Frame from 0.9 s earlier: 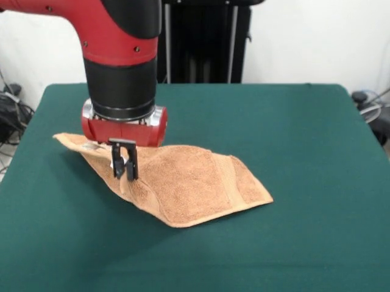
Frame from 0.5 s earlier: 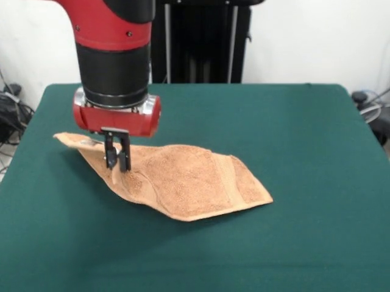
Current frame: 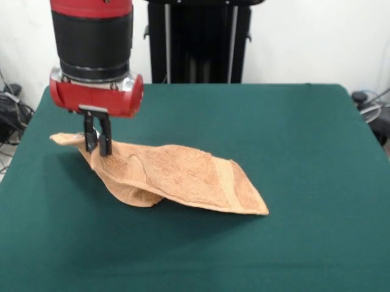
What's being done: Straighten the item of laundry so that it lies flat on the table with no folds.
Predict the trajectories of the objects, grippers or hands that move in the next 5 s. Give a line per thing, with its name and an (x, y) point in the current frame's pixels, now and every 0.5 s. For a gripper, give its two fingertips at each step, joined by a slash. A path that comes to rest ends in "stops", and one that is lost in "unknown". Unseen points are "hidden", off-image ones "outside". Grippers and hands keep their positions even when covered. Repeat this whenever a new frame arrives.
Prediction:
orange towel: (166, 174) (157, 181) (143, 189) (136, 192) (135, 192) (128, 194) (115, 194) (110, 192) (121, 188) (147, 186) (160, 184)
gripper: (101, 152)/(101, 152) (91, 128)/(91, 128) (76, 113)/(76, 113) (63, 110)/(63, 110) (63, 110)/(63, 110) (58, 109)/(58, 109) (42, 106)/(42, 106) (50, 92)/(50, 92) (87, 78)/(87, 78) (165, 81)/(165, 81) (201, 87)/(201, 87)

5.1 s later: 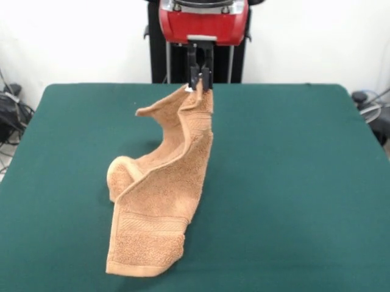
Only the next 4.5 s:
orange towel: (161, 183) (170, 180) (185, 174) (229, 180) (247, 181) (253, 186) (254, 190) stops
gripper: (203, 87)/(203, 87) (219, 93)/(219, 93) (239, 97)/(239, 97) (285, 98)/(285, 98) (328, 107)/(328, 107) (342, 120)/(342, 120) (344, 133)/(321, 132) (335, 135)/(312, 134) (330, 135)/(306, 134) (327, 133)/(303, 131)

